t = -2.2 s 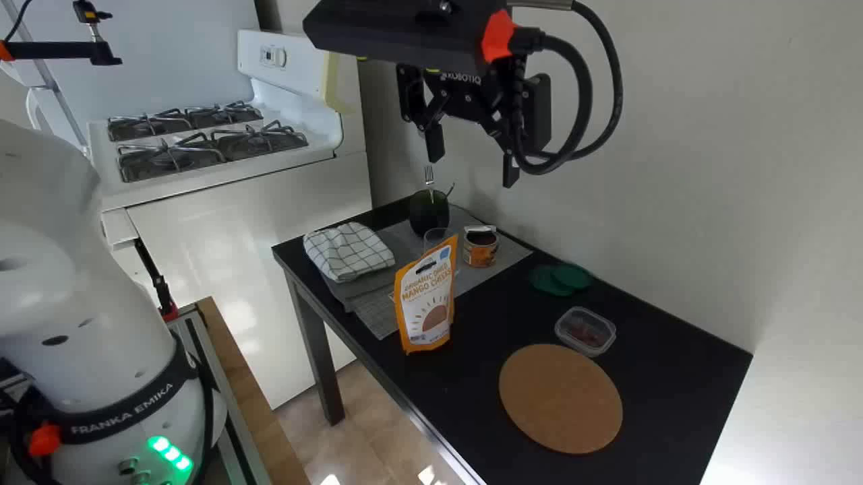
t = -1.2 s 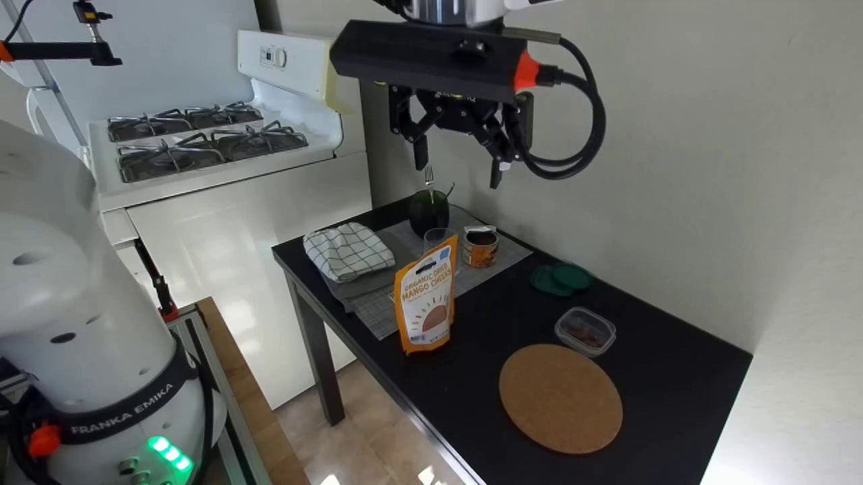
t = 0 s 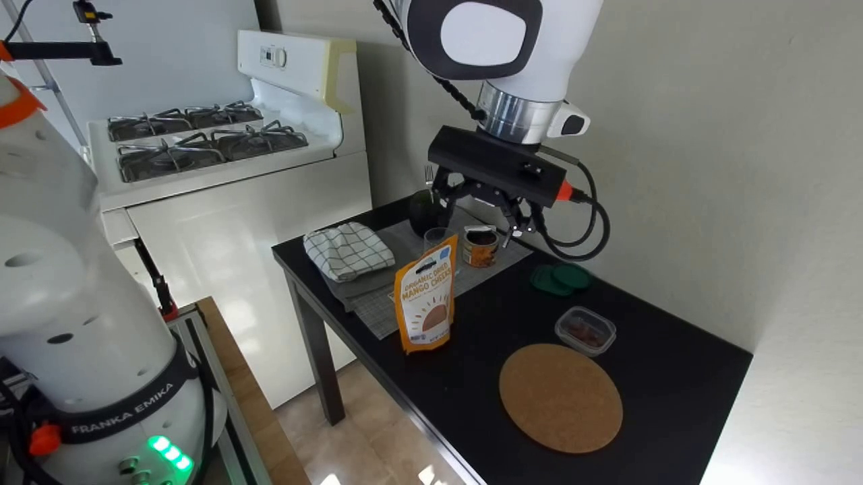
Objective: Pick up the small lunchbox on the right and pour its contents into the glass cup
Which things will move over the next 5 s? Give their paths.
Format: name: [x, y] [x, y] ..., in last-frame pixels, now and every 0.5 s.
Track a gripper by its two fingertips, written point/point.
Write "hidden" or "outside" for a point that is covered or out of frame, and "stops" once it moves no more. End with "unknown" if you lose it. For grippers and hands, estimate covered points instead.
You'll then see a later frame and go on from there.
small clear plastic lunchbox: [585, 331] [585, 331] [585, 331] [585, 331] [585, 331] [585, 331] [578, 329] [563, 317] [544, 296] [526, 275] [483, 235]
reddish-brown food pieces: [584, 334] [584, 334] [584, 334] [584, 334] [584, 334] [584, 334] [578, 332] [563, 320] [544, 299] [526, 278] [485, 239]
gripper: [503, 246]/[449, 223] [557, 269]/[509, 248] [564, 307]/[518, 279] [569, 312]/[521, 291] [561, 323]/[516, 308] [572, 320]/[525, 307] [555, 330]/[521, 319] [548, 328]/[534, 323] [539, 319]/[534, 317] [505, 279]/[501, 278] [485, 225]/[481, 224]

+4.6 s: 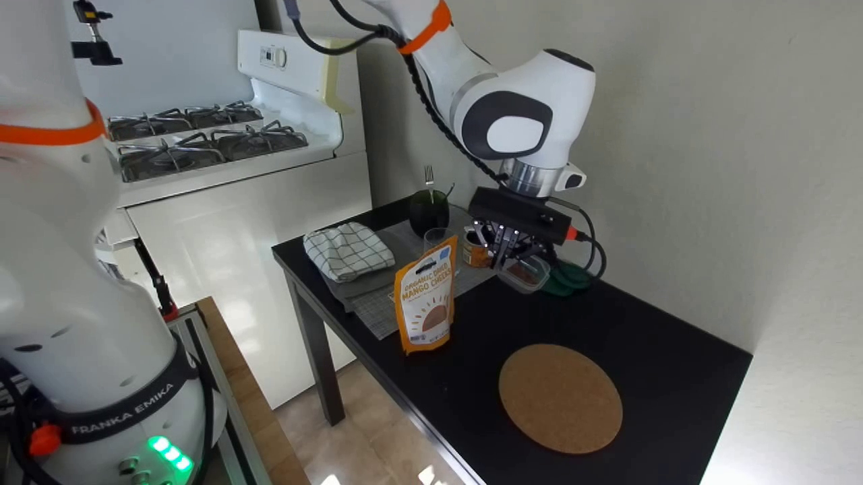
small clear plastic lunchbox: [522, 271] [474, 226] [426, 181] [420, 179] [421, 186] [422, 198] [427, 202] [428, 204] [428, 201] stops
reddish-brown food pieces: [522, 273] [476, 231] [430, 188] [422, 185] [421, 191] [423, 203] stops
gripper: [500, 271]/[495, 269] [477, 213]/[472, 211] [406, 174]/[402, 171] [396, 172]/[392, 169] [398, 176]/[394, 173] [401, 186]/[399, 182] [414, 192]/[412, 187] [415, 183]/[414, 179] [419, 182]/[418, 178] [426, 176]/[426, 172] [425, 175]/[426, 171]

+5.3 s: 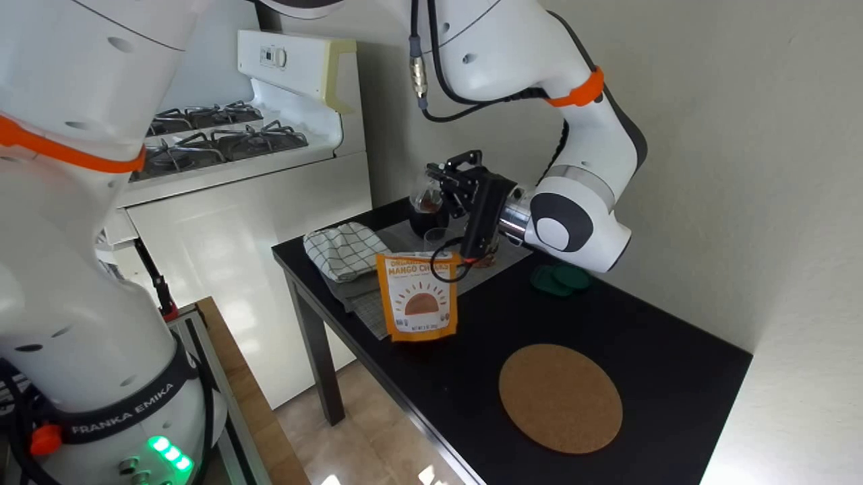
small clear plastic lunchbox: [427, 193] [427, 193] [428, 189] [431, 186] [432, 184] [434, 181] [446, 189] [465, 203] [501, 222] [531, 245] [532, 278]
reddish-brown food pieces: [427, 202] [426, 203] [426, 202] [429, 211] [434, 236] [439, 262] [441, 271] stops
orange dried mango pouch: [419, 295] [422, 292] [422, 292] [429, 295] [446, 304] [462, 312] [470, 322] [473, 331] stops
gripper: [427, 174]/[428, 169] [428, 173]/[429, 169] [428, 170]/[429, 166] [437, 166]/[439, 161] [434, 164]/[436, 160] [432, 164]/[433, 159] [417, 137]/[416, 131] [432, 168]/[429, 163] [480, 213]/[476, 210] [520, 234]/[516, 232] [510, 272]/[507, 269]

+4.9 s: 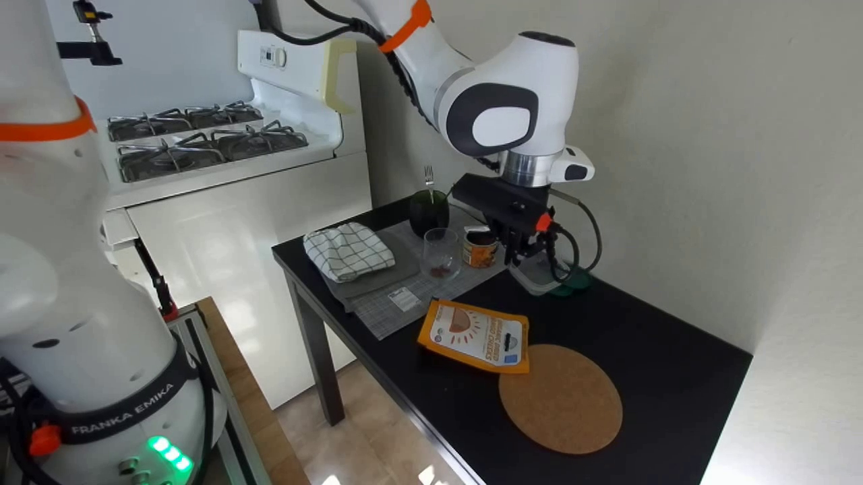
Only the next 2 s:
small clear plastic lunchbox: [535, 273] [535, 297] [551, 306] [559, 302] [558, 306]
gripper: [515, 266]/[511, 263] [507, 296]/[503, 294] [529, 303]/[525, 301] [536, 300]/[532, 299] [545, 295]/[523, 285]

